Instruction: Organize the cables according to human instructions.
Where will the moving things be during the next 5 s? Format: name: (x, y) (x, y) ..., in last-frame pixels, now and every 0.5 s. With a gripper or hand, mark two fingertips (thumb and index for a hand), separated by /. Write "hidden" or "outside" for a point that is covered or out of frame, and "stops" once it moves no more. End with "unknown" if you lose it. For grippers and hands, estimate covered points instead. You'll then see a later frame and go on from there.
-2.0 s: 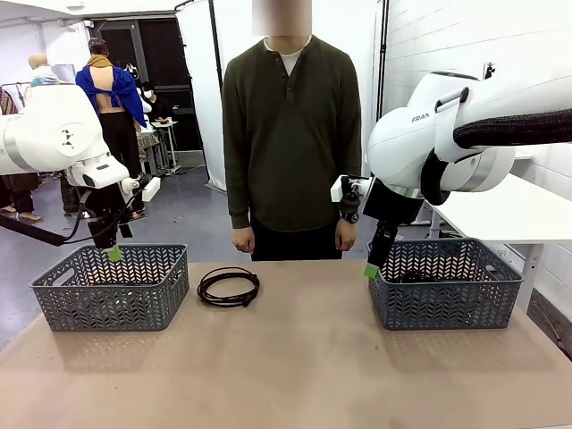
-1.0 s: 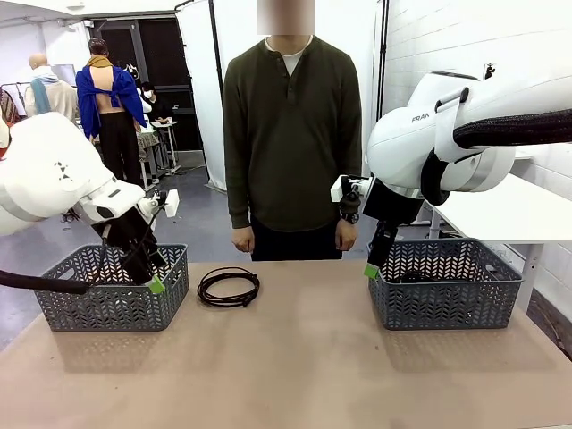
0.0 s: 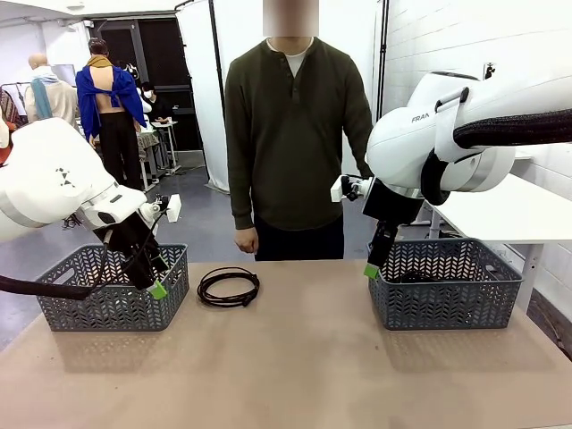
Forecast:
hand on the left: (256, 250)/(250, 252) (267, 248)/(261, 249) (270, 245)/(265, 244) (262, 247)/(257, 248) (255, 248)/(249, 250) stops
robot's right gripper: (377, 249)/(368, 274) (377, 249)/(368, 274) (377, 249)/(368, 274) (377, 249)/(368, 274) (352, 242)/(347, 268) (309, 240)/(315, 265) (284, 251)/(294, 274) (283, 250)/(293, 274) (282, 251)/(292, 274) (266, 257)/(277, 281) (251, 270)/(264, 292)

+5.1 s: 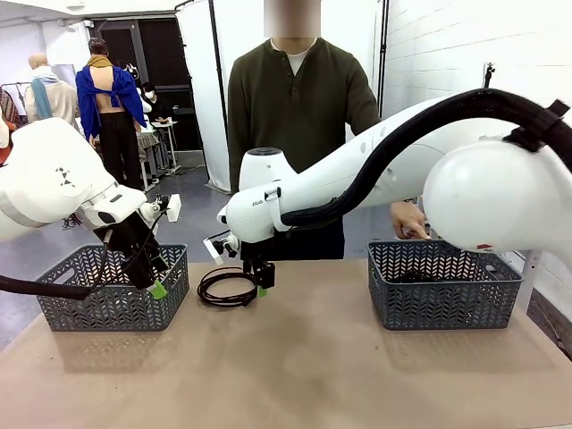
coiled black cable: (228, 287) (228, 287) (228, 287) (228, 287) (228, 287) (228, 287) (228, 287) (228, 288) (231, 288) (238, 287) (245, 286)
robot's right gripper: (249, 272)/(262, 294) (247, 274)/(260, 295) (247, 274)/(261, 295) (250, 280)/(263, 302) (250, 284)/(262, 306) (249, 286)/(260, 306) (252, 289)/(263, 308) (251, 291)/(263, 309) (251, 293)/(264, 309) (257, 295)/(266, 306) (260, 298)/(262, 301)

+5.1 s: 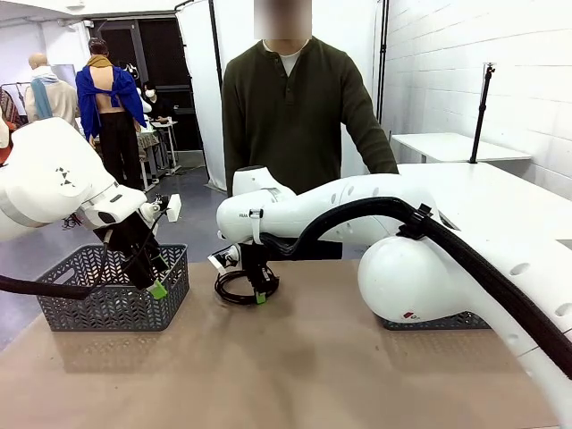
coiled black cable: (247, 286) (249, 264) (266, 246) (289, 236) (294, 235) (297, 234) (326, 226) (370, 224) (414, 225) (428, 239) (433, 249)
hand on the right: outside outside outside (400, 239)/(430, 239) (400, 239)/(430, 239) (401, 239)/(430, 239) (381, 239)/(400, 240) (359, 241)/(368, 243) (344, 245)/(349, 247) stops
robot's right gripper: (260, 298)/(262, 301) (258, 278)/(260, 281) (274, 261)/(275, 264) (292, 252)/(293, 254) (301, 254)/(301, 256) (298, 254)/(299, 256) (329, 246)/(329, 249) (374, 244)/(375, 246) (417, 246)/(418, 249) (435, 258)/(436, 262) (439, 271)/(441, 274)

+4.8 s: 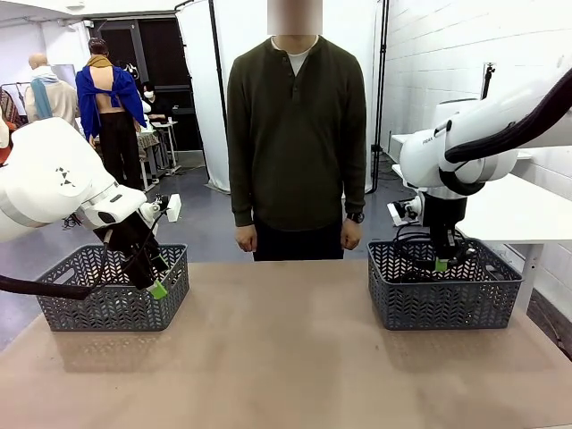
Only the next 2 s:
coiled black cable: (433, 248) (433, 252) (429, 285) stops
robot's right gripper: (438, 266)/(440, 269) (438, 272)/(440, 275) (435, 263)/(440, 272) (434, 250)/(443, 267) (434, 249)/(444, 268)

